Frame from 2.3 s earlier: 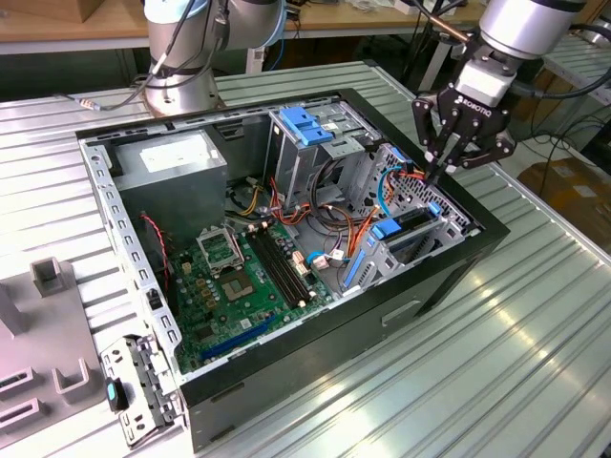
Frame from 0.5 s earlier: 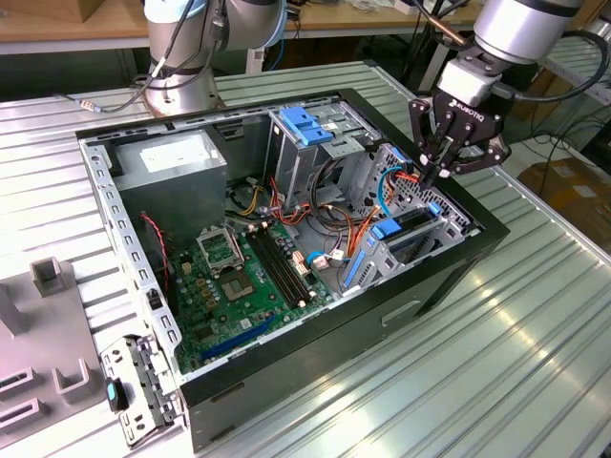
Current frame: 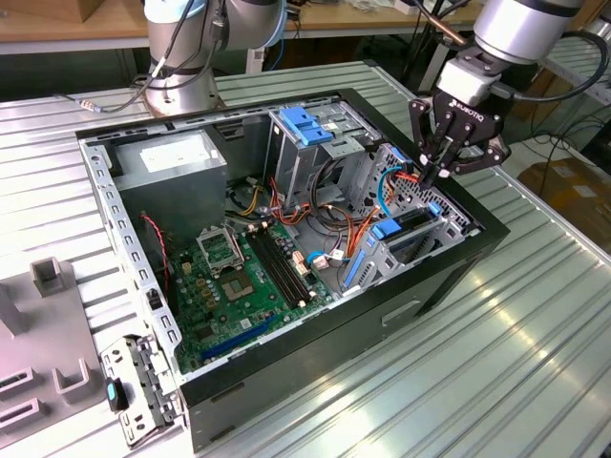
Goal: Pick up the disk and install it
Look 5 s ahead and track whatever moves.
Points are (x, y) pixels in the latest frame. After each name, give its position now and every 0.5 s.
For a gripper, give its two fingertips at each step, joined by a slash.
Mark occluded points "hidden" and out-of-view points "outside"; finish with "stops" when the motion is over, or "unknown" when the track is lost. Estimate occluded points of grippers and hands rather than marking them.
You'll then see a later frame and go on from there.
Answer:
gripper: (427, 178)/(431, 181) (426, 179)/(430, 181) (426, 179)/(430, 182) (426, 180)/(430, 183) (427, 185)/(431, 188) (430, 188)/(433, 191) (429, 189)/(433, 192) (425, 192)/(429, 195) (422, 196)/(426, 199) (421, 199)/(425, 203) (420, 201)/(424, 204)

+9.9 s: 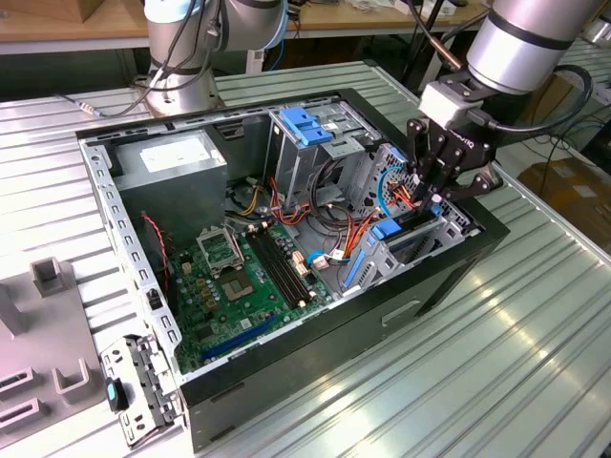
gripper: (419, 199)/(427, 206) (420, 198)/(427, 205) (423, 201)/(424, 202) (423, 201)/(424, 202) (424, 201)/(424, 201) (424, 201)/(424, 201) (423, 201)/(423, 202) (420, 203)/(420, 203) (428, 189)/(428, 190) (429, 176)/(429, 177) (419, 167)/(419, 167)

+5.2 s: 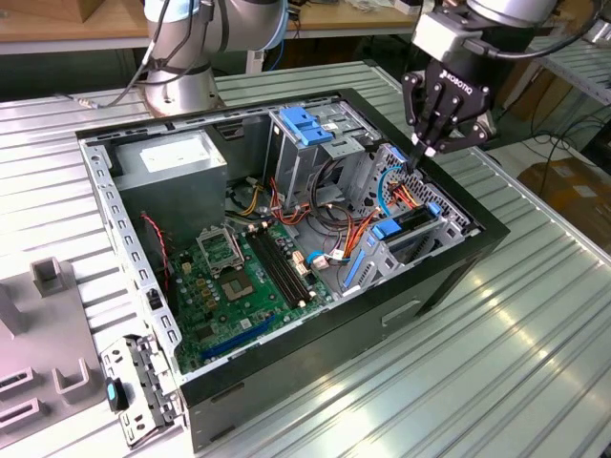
gripper: (418, 163)/(419, 163) (415, 157)/(416, 158) (412, 159)/(412, 160) (408, 160)/(416, 167) (409, 164)/(417, 171) (409, 170)/(417, 176) (413, 177)/(413, 178) (412, 180)/(416, 183) (413, 184)/(417, 187) (411, 183)/(419, 189) (414, 188)/(417, 190)

